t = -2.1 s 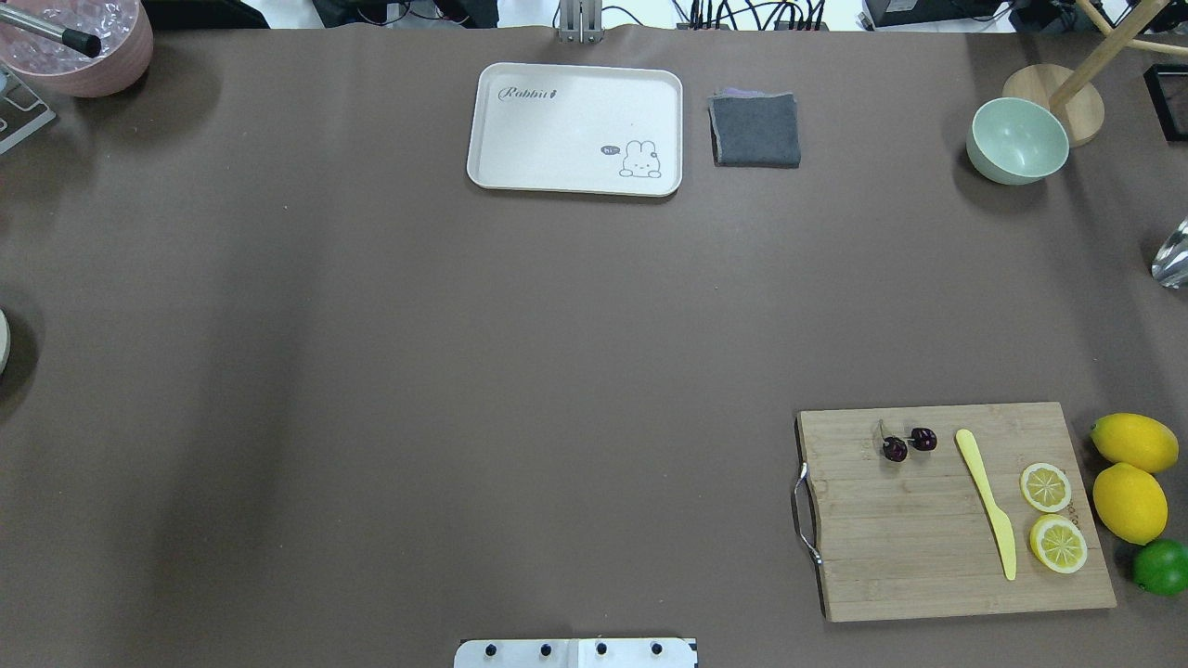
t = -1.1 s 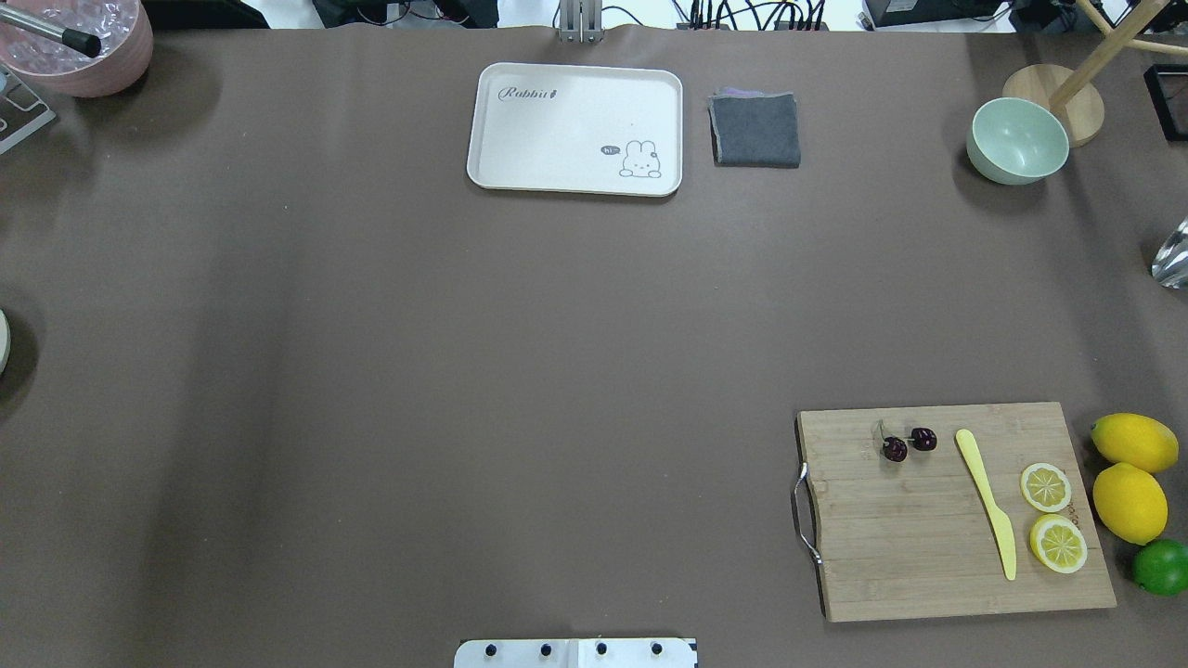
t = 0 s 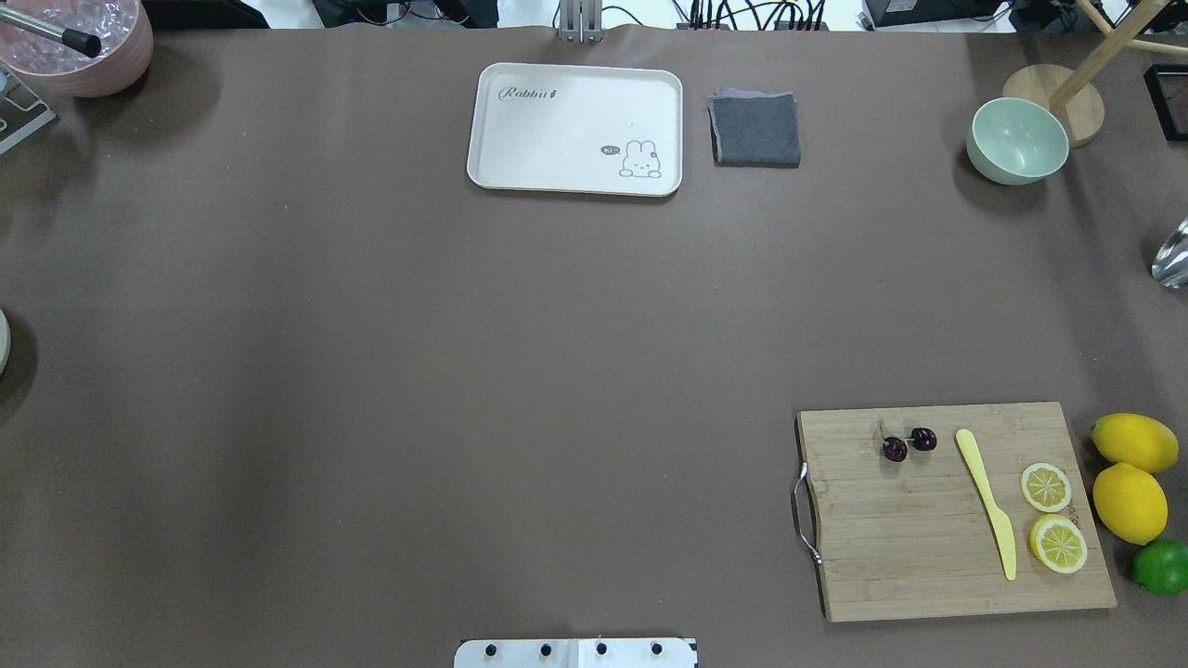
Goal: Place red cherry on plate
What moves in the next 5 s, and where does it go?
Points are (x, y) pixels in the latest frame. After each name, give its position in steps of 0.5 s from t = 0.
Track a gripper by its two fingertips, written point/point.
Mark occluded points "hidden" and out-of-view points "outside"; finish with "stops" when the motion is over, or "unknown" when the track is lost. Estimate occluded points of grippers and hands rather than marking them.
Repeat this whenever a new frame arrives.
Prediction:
round white plate: (0, 345) (0, 345) (0, 345) (0, 345) (0, 345) (0, 345) (0, 343) (0, 340) (3, 279) (103, 211) (356, 239)
robot's left gripper: outside outside outside outside outside outside outside outside outside (7, 216)/(9, 215) (283, 261)/(286, 259)

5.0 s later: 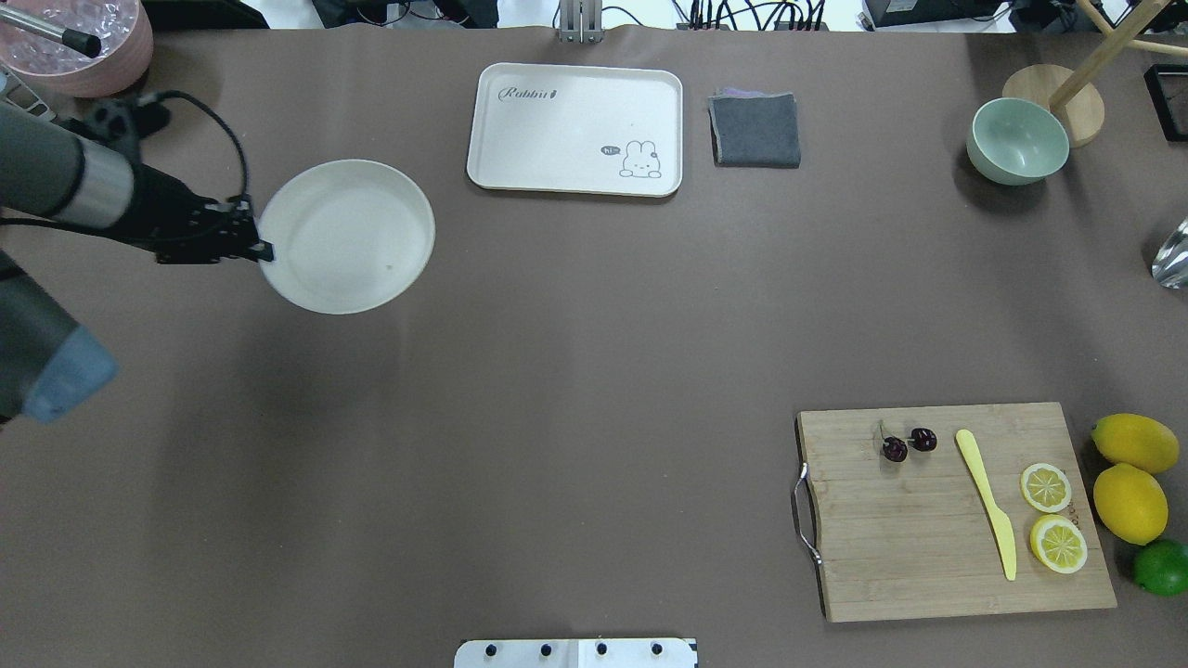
round white plate: (345, 236) (518, 281) (587, 345) (587, 365) (583, 368) stops
pair of dark red cherries: (908, 442) (908, 442) (908, 442) (908, 442) (908, 442) (908, 442) (908, 442) (908, 442) (907, 442) (893, 437) (825, 413)
robot's left gripper: (265, 256)/(268, 255) (456, 305)/(458, 304) (511, 365)/(514, 363) (515, 388)/(518, 387) (498, 387)/(510, 383) (456, 375)/(514, 353) (443, 345)/(507, 322) (432, 330)/(495, 306) (424, 322)/(487, 296) stops
robot's right gripper: outside (1178, 209)/outside (1097, 242)/(1157, 226) (1004, 283)/(1062, 269) (928, 346)/(985, 328) (896, 393)/(950, 363) (910, 421)/(956, 379) (901, 458)/(940, 411) (912, 470)/(945, 425) (909, 454)/(923, 435) (909, 442)/(920, 428)

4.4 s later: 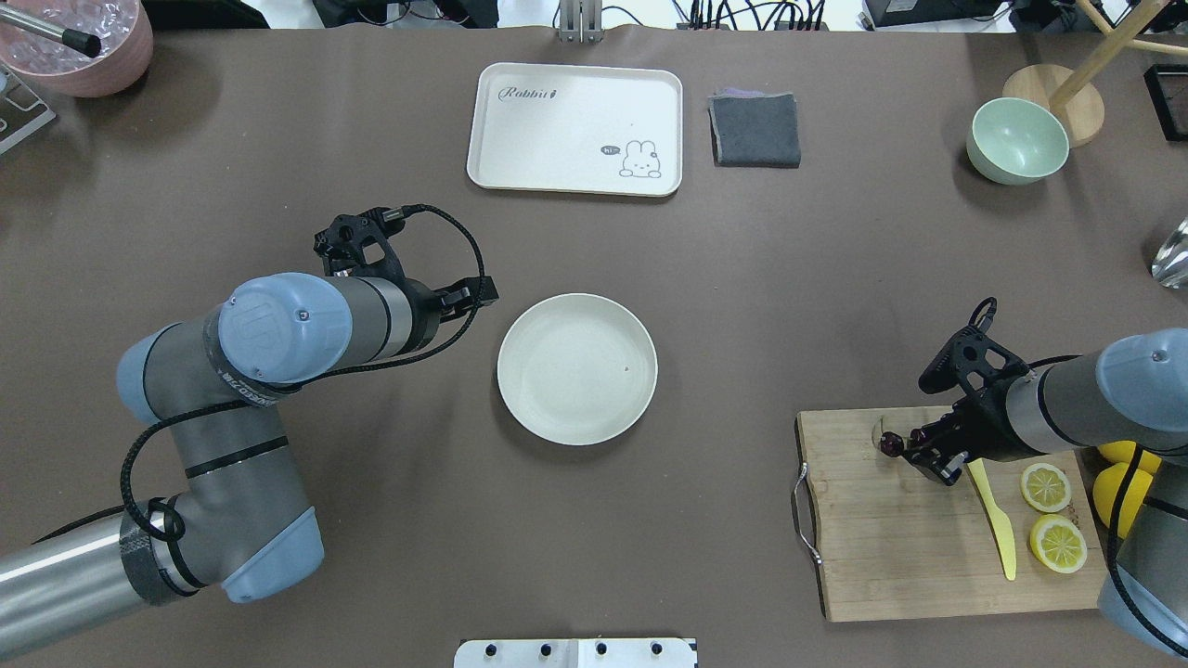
pair of dark red cherries: (906, 442) (839, 418) (772, 394) (704, 370) (627, 370) (563, 374) stops
robot's left gripper: (423, 322)/(486, 297) (424, 324)/(487, 299) (404, 294)/(469, 275) (287, 232)/(358, 230) (169, 211)/(243, 212) (122, 219)/(194, 218) (115, 216)/(186, 215) (113, 214)/(185, 213) (79, 217)/(151, 217) outside outside
robot's right gripper: (907, 458)/(927, 432) (911, 446)/(922, 432) (863, 413)/(876, 400) (732, 379)/(749, 369) (593, 378)/(612, 369) (572, 384)/(591, 376) (576, 389)/(595, 381) (561, 388)/(600, 374) (581, 319)/(654, 303) (755, 199)/(833, 191) (1062, 191)/(1136, 175)

